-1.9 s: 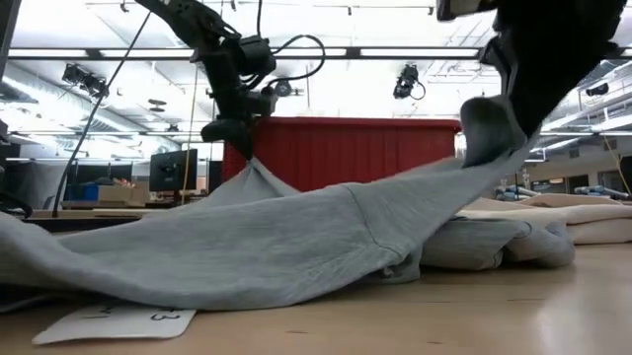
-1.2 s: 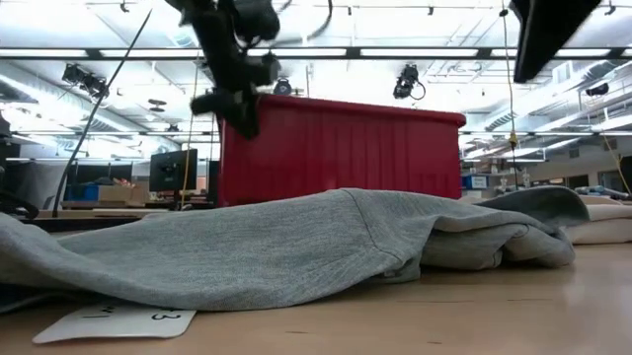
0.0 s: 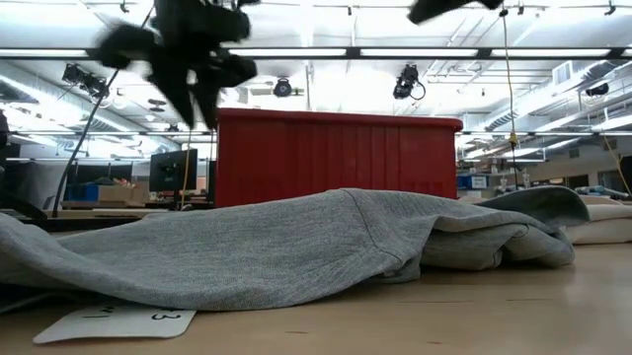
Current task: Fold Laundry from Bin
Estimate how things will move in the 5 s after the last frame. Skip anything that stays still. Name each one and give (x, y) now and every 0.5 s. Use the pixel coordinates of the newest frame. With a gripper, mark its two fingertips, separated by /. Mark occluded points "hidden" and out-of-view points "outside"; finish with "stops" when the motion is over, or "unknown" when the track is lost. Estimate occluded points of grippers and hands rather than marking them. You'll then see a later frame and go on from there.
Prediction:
gray Reebok shirt: (276, 247) (276, 247) (276, 247) (267, 225) (291, 196) (295, 192) (294, 192) (294, 192) (300, 192) (337, 179) (377, 171)
robot's left gripper: (207, 130)/(189, 129) (82, 133)/(25, 141) (53, 223)/outside (133, 158)/(128, 159) (223, 21)/(223, 21) (251, 66)/(251, 66) (242, 67)/(241, 67) (233, 69)/(232, 69) (232, 70)/(231, 70) (227, 77)/(226, 77) (226, 12)/(223, 11)
robot's right gripper: outside/(411, 22) (397, 26)/(400, 56) (392, 23)/(396, 56) (446, 59)/(428, 93) (454, 105)/(413, 131) (346, 217)/(327, 204) (333, 198)/(334, 183) (369, 239)/(362, 214) (370, 248)/(370, 246) outside (560, 54)/(537, 67)

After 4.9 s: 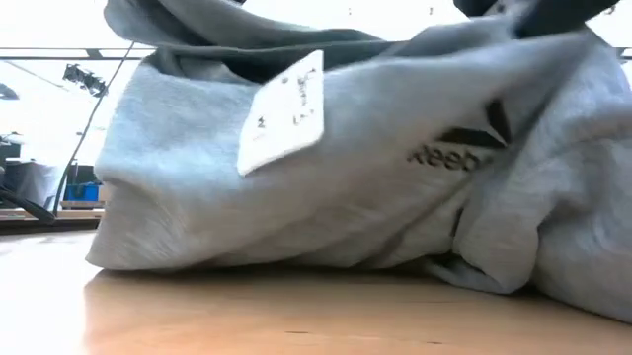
gray Reebok shirt: (380, 163) (365, 202) (346, 232) (415, 232) (420, 235) (420, 235) (420, 245) (471, 203) (484, 200) (484, 210) (448, 212)
robot's left gripper: (207, 45)/(206, 45) (278, 22)/(257, 9) (231, 80)/(159, 55) (216, 235)/(186, 248) (228, 137)/(186, 138) (180, 121)/(130, 119) (171, 109)/(122, 102) (157, 155)/(118, 162) (150, 207)/(127, 219) (163, 228)/(149, 238) (141, 183)/(139, 183)
robot's right gripper: (537, 48)/(521, 58) outside (569, 141)/(537, 151) (624, 253)/(604, 239) (559, 113)/(549, 110) (383, 2)/(364, 38) (394, 278)/(378, 244) (507, 100)/(496, 104) (568, 133)/(562, 134) (551, 138)/(545, 138) outside

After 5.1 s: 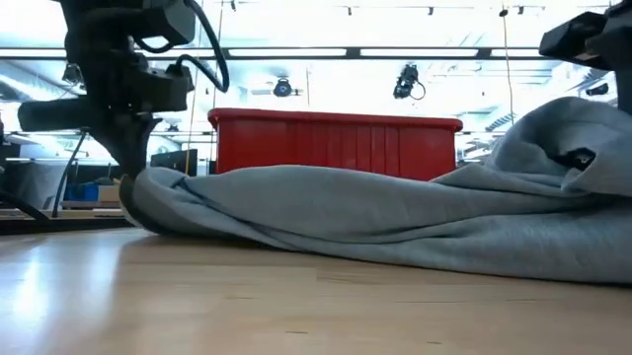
gray Reebok shirt: (439, 212) (370, 200) (331, 204) (336, 221) (346, 230) (346, 230) (346, 230) (346, 230) (328, 223) (285, 206) (308, 221)
robot's left gripper: (138, 177)/(137, 178) (66, 166)/(63, 166) (17, 133)/(12, 133) (59, 135)/(36, 136) (100, 130)/(30, 135) (96, 135)/(47, 132) (44, 149)/outside (84, 214)/(20, 231) (100, 187)/(97, 189) (77, 42)/(70, 42) (111, 133)/(93, 136)
robot's right gripper: outside outside outside outside outside (457, 103)/(460, 108) (390, 116)/(395, 121) (384, 123)/(390, 130) (382, 121)/(389, 128) (388, 126)/(393, 132) (392, 160)/(397, 162)

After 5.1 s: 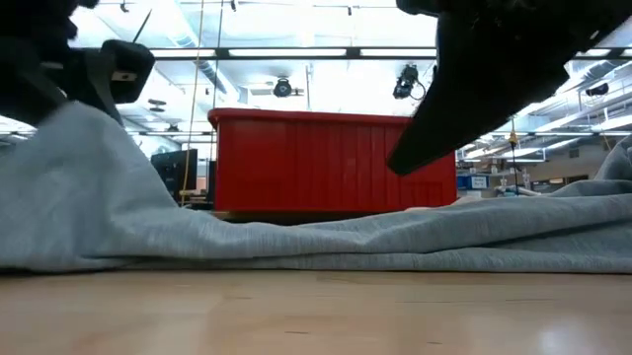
gray Reebok shirt: (316, 226) (323, 231) (326, 232) (326, 232) (326, 232) (326, 232) (329, 228) (338, 218) (349, 220) stops
robot's left gripper: (118, 132)/(86, 134) (53, 92)/outside (165, 174)/(146, 179) (158, 209)/(141, 212) (166, 244)/(146, 252) (153, 249)/(140, 254) (131, 194)/(129, 194) (172, 168)/(172, 169) (183, 161)/(185, 174) (174, 197)/(161, 199) (219, 200)/(212, 208)
robot's right gripper: (393, 168)/(398, 171) (424, 179)/(425, 179) (435, 190)/(437, 187) (409, 172)/(413, 172) (401, 159)/(406, 160) (400, 156)/(405, 156) (415, 146)/(419, 147) (397, 150)/(408, 149) (393, 150)/(404, 150) (380, 134)/(392, 135) (361, 113)/(374, 114)

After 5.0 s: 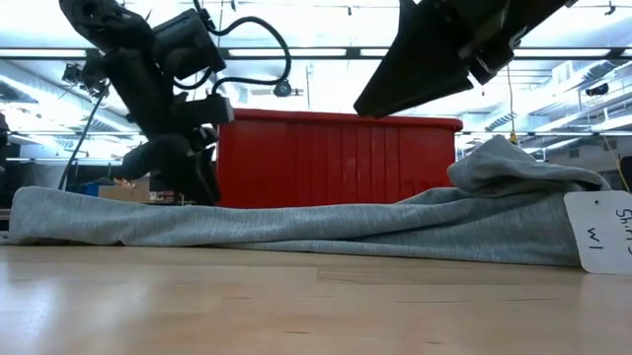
robot's left gripper: (219, 200)/(212, 208) (210, 222)/(200, 235) (211, 223)/(204, 231) (214, 219)/(210, 226) (216, 215)/(216, 216) (290, 140)/(290, 140) (271, 186)/(268, 187) (212, 194)/(200, 203) (177, 195)/(166, 203) (158, 209)/(148, 214) (163, 217)/(153, 221)
robot's right gripper: (361, 113)/(374, 114) (358, 109)/(372, 112) (358, 109)/(372, 112) (358, 109)/(372, 112) (358, 109)/(372, 112) (359, 110)/(373, 113) (359, 111)/(372, 114) (340, 169)/(352, 165) (280, 169)/(289, 168) (280, 170)/(286, 167) (274, 163)/(279, 160)

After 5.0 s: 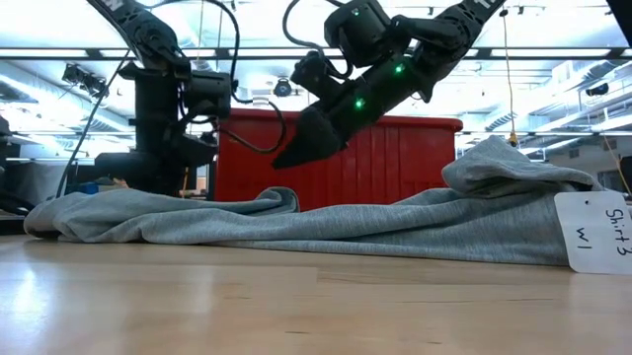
gray Reebok shirt: (346, 220) (346, 220) (344, 219) (346, 218) (351, 221) (353, 222) (353, 222) (355, 222) (343, 220) (331, 219) (331, 219)
robot's left gripper: (163, 217)/(153, 221) (153, 226)/(153, 227) (204, 172)/(204, 172) (206, 170)/(205, 170) (218, 186)/(213, 190) (237, 178)/(228, 178) (241, 140)/(220, 131) (280, 134)/(268, 135) (204, 226)/(193, 240) (197, 221)/(177, 230) (140, 203)/(122, 213)
robot's right gripper: (274, 163)/(279, 160) (274, 164)/(280, 161) (282, 174)/(287, 171) (282, 174)/(287, 170) (282, 174)/(288, 170) (337, 168)/(342, 162) (427, 141)/(421, 147) (581, 180)/(567, 182) (593, 250)/(583, 246) (561, 189)/(540, 196) (415, 161)/(419, 163)

